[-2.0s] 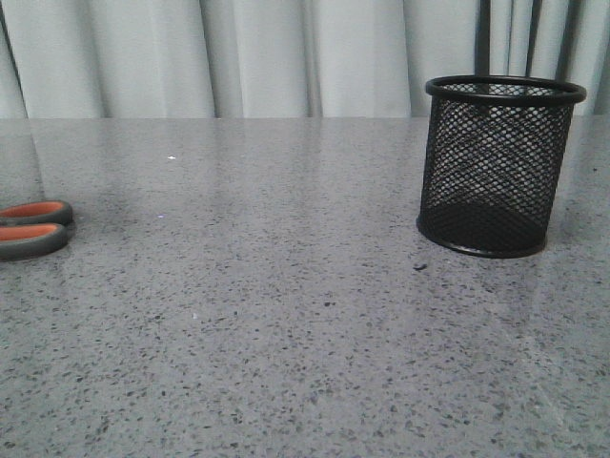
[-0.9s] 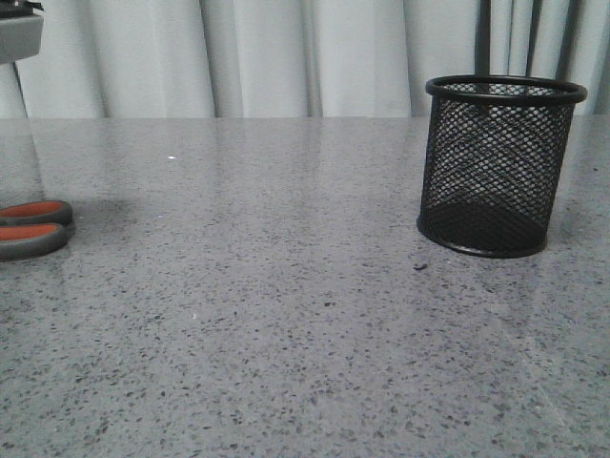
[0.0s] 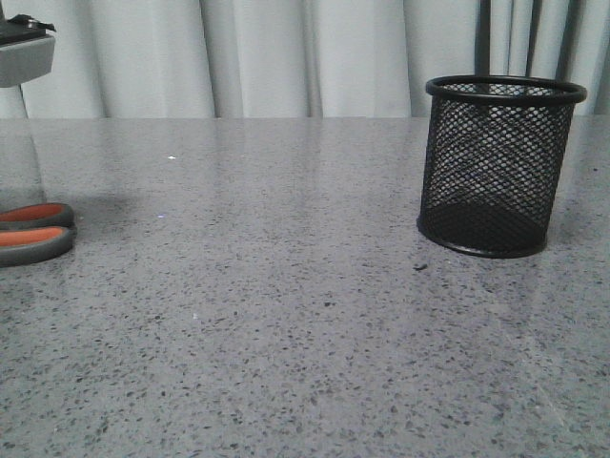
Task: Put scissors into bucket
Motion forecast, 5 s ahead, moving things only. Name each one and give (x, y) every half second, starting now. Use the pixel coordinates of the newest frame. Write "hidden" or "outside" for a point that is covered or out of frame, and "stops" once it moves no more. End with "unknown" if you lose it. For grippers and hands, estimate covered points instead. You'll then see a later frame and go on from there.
grey and orange scissors: (34, 235) hidden hidden hidden hidden hidden hidden hidden hidden (483, 9) (532, 22)

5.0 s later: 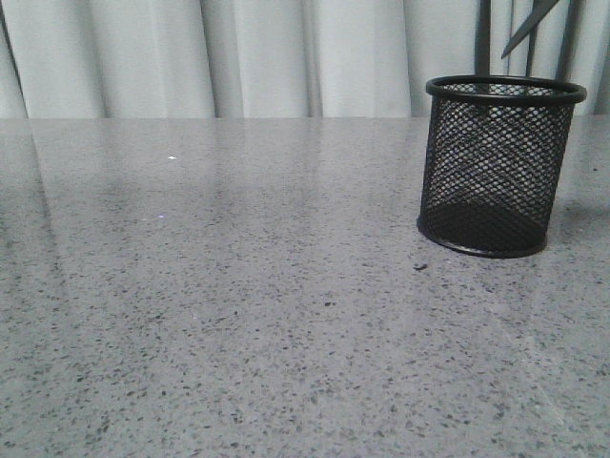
grey and orange scissors: (532, 22) (543, 59) (542, 72) (541, 85) (539, 100) (539, 107) stops

